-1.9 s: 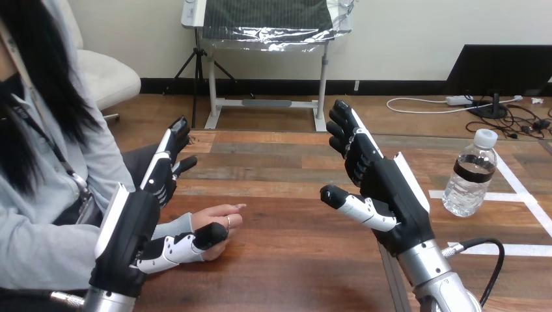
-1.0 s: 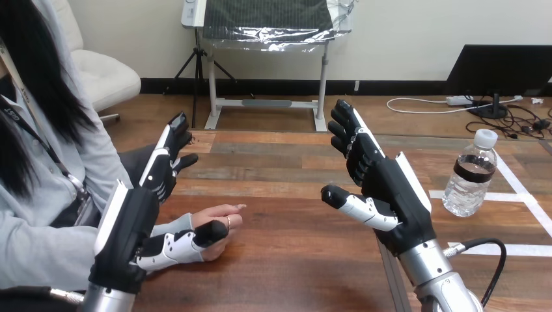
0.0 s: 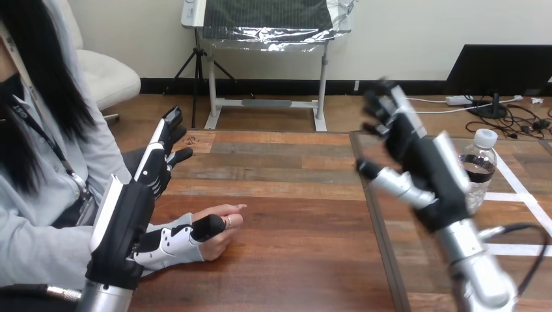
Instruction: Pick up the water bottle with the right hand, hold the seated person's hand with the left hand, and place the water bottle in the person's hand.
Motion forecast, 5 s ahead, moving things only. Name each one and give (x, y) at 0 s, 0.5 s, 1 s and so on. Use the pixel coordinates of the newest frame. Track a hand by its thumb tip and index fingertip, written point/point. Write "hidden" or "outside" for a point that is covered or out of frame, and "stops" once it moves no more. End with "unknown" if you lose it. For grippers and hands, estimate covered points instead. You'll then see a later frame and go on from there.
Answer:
left robot hand: (222, 223)/(178, 109) (223, 225)/(177, 111) (224, 224)/(179, 112) (223, 222)/(177, 109) (222, 220)/(176, 107) (222, 220)/(176, 107) (221, 220)/(175, 106) (219, 220)/(173, 106) (216, 220)/(169, 105) (213, 219)/(165, 104) (211, 219)/(163, 103)
right robot hand: (359, 165)/(383, 80) (391, 130)/(424, 50) (423, 101)/(466, 24) (443, 85)/(492, 13) (460, 70)/(520, 3) (468, 57)/(549, 0) (469, 63)/(547, 13) (468, 71)/(542, 29) (462, 83)/(533, 48) (457, 95)/(525, 68) (452, 104)/(517, 83)

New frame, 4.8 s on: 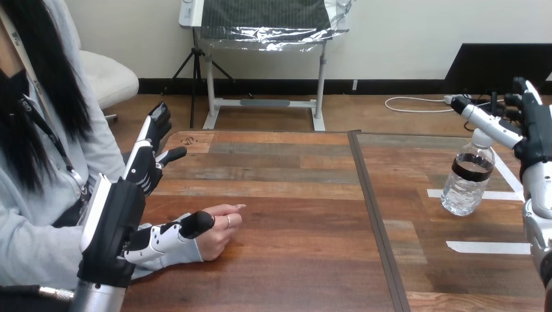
clear water bottle with black band: (469, 174) (469, 174) (469, 174) (469, 174) (468, 174) (467, 173) (465, 173) (463, 173) (461, 173) (457, 173) (450, 172)
left robot hand: (211, 219)/(163, 103) (211, 219)/(162, 103) (212, 221)/(162, 104) (213, 227)/(164, 107) (212, 230)/(163, 111) (209, 233)/(160, 110) (206, 237)/(155, 109) (202, 242)/(152, 113) (198, 249)/(150, 119) (195, 253)/(147, 122) (193, 251)/(145, 119)
right robot hand: (454, 102)/(519, 80) (451, 108)/(514, 88) (447, 115)/(508, 95) (443, 122)/(504, 102) (440, 127)/(500, 106) (439, 131)/(497, 110) (437, 135)/(495, 115) (434, 140)/(493, 119) (431, 145)/(489, 123) (427, 149)/(483, 128) (422, 153)/(476, 132)

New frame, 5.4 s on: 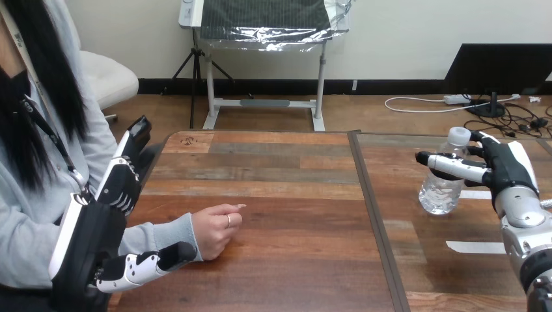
clear water bottle with black band: (446, 172) (440, 172) (436, 175) (430, 178) (423, 180) (420, 180) (413, 178) (405, 173) (401, 167) (397, 161) (392, 158)
left robot hand: (191, 250)/(144, 117) (192, 249)/(146, 116) (191, 249)/(146, 116) (192, 249)/(147, 113) (194, 251)/(149, 116) (195, 252)/(150, 118) (198, 253)/(153, 119) (202, 253)/(157, 122) (208, 251)/(162, 128) (215, 250)/(167, 134) (216, 251)/(174, 144)
right robot hand: (417, 157)/(470, 134) (415, 165)/(464, 139) (419, 167)/(458, 143) (418, 164)/(450, 149) (412, 163)/(445, 152) (410, 162)/(441, 151) (404, 159)/(434, 149) (397, 155)/(427, 144) (394, 149)/(424, 138) (392, 144)/(421, 132) (387, 141)/(416, 129)

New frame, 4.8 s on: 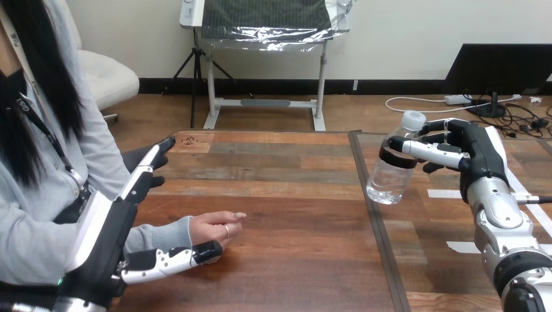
clear water bottle with black band: (395, 159) (388, 156) (379, 152) (367, 139) (364, 128) (362, 122) (360, 120) (355, 118) stops
left robot hand: (219, 248)/(172, 139) (210, 254)/(176, 152) (191, 265)/(173, 170) (185, 259)/(184, 170) (183, 258)/(184, 174) (181, 272)/(185, 193) (182, 284)/(186, 215) (182, 289)/(188, 220) stops
right robot hand: (390, 142)/(418, 130) (383, 140)/(413, 127) (374, 135)/(405, 121) (363, 124)/(397, 104) (361, 114)/(393, 91) (360, 110)/(392, 85) (359, 109)/(389, 82) (359, 108)/(385, 78) (360, 104)/(386, 72) stops
person's hand with ring: (245, 215)/(240, 228) (245, 217)/(240, 229) (247, 219)/(241, 230) (248, 220)/(242, 231) (249, 221)/(243, 233) (251, 224)/(244, 234) (254, 227)/(246, 236) (256, 231)/(247, 240) (256, 233)/(248, 242) stops

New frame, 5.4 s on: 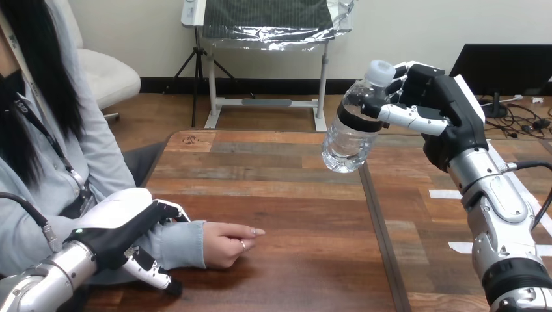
clear water bottle with black band: (357, 118) (358, 119) (354, 119) (350, 122) (347, 124) (343, 128) (337, 134) (332, 140) (325, 149) (307, 164) (295, 179)
left robot hand: (180, 290)/(190, 224) (179, 287)/(184, 230) (181, 285)/(185, 234) (185, 283)/(189, 230) (188, 280)/(194, 226) (193, 275)/(199, 220) (198, 268)/(203, 211) (202, 261)/(208, 203) (205, 255)/(210, 197) (207, 252)/(212, 191) (210, 249)/(215, 187)
right robot hand: (362, 109)/(388, 74) (362, 109)/(388, 75) (360, 110)/(385, 75) (357, 114)/(381, 78) (354, 117)/(378, 81) (350, 121)/(374, 85) (345, 126)/(369, 90) (340, 131)/(365, 97) (334, 140)/(357, 105) (316, 153)/(338, 119) (303, 167)/(324, 134)
person's hand with ring: (263, 232)/(254, 242) (259, 236)/(249, 249) (256, 251)/(246, 261) (261, 243)/(256, 256) (265, 234)/(266, 251) (270, 224)/(278, 247) (275, 210)/(292, 247) (279, 199)/(302, 243) (280, 190)/(306, 234) (279, 175)/(312, 224) (278, 162)/(317, 216)

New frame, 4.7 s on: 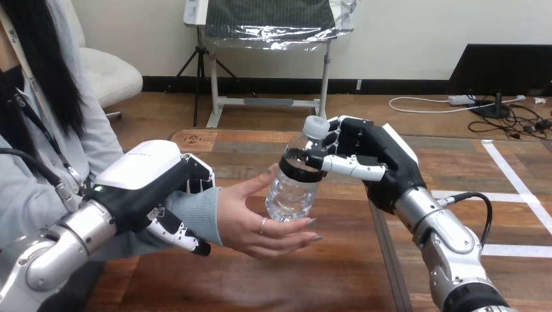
clear water bottle with black band: (298, 172) (293, 184) (288, 203) (282, 216) (278, 223) (278, 226) (278, 226) (278, 225) (279, 222) (279, 220) (279, 217)
left robot hand: (208, 251)/(213, 189) (212, 247)/(216, 185) (215, 245)/(219, 184) (216, 246)/(220, 185) (216, 247)/(220, 185) (216, 247)/(220, 186) (217, 247)/(220, 186) (218, 246)/(221, 186) (220, 244)/(223, 183) stops
right robot hand: (307, 160)/(328, 126) (300, 172)/(321, 140) (293, 189)/(313, 157) (288, 202)/(305, 168) (283, 208)/(302, 176) (282, 210)/(301, 178) (283, 210)/(301, 178) (283, 210)/(301, 178) (284, 206)/(303, 175) stops
person's hand with ring: (278, 167)/(315, 220) (278, 159)/(318, 213) (286, 175)/(319, 215) (292, 187)/(315, 220) (284, 167)/(313, 224) (279, 161)/(312, 227) (280, 172)/(309, 227) (280, 179)/(308, 226) (281, 175)/(310, 223) stops

